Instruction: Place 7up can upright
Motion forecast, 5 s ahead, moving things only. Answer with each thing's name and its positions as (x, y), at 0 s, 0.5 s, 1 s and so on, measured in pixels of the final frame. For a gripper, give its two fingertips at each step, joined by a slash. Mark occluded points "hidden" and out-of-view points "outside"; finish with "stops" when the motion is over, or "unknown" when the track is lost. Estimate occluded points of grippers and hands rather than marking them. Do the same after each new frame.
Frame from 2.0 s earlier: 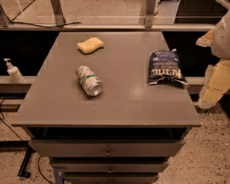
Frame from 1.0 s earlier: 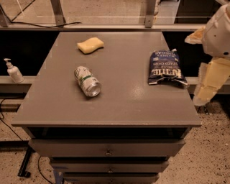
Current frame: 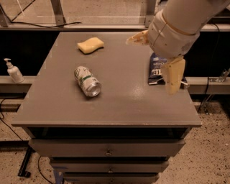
robot gripper with yellow fingers: (127, 42)/(171, 94) (117, 41)/(166, 90) (108, 40)/(160, 86) (94, 44)/(152, 79) (77, 56)/(138, 68) (64, 64)/(125, 61) (55, 66)/(113, 57) (54, 71)/(110, 61) (55, 73)/(109, 61) (57, 74)/(109, 61) (60, 79)/(109, 63)

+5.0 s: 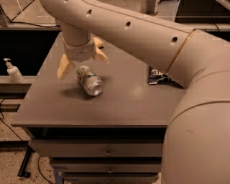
white and green 7up can: (89, 80) (89, 80) (90, 78) (90, 74) (89, 66) (88, 58) (92, 55) (88, 57) (85, 59) (87, 62) (89, 66)
robot gripper with yellow fingers: (60, 79)/(109, 63) (66, 87)/(109, 68) (75, 86)/(104, 71) (79, 80)/(97, 68) (77, 71)/(91, 58) (75, 62)/(84, 48) (79, 60)/(86, 44) (77, 61)/(83, 45) (75, 63)/(81, 45) (78, 67)/(85, 50) (81, 70)/(88, 54)

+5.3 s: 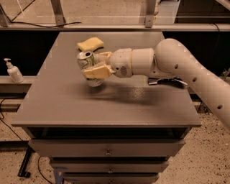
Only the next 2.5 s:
white and green 7up can: (91, 69) (91, 71) (91, 73) (92, 75) (97, 77) (97, 76)
robot gripper with yellow fingers: (83, 73)/(90, 57) (85, 76)/(91, 59) (85, 79)/(91, 61) (85, 82)/(91, 63) (89, 93)/(93, 59) (101, 95)/(107, 55)

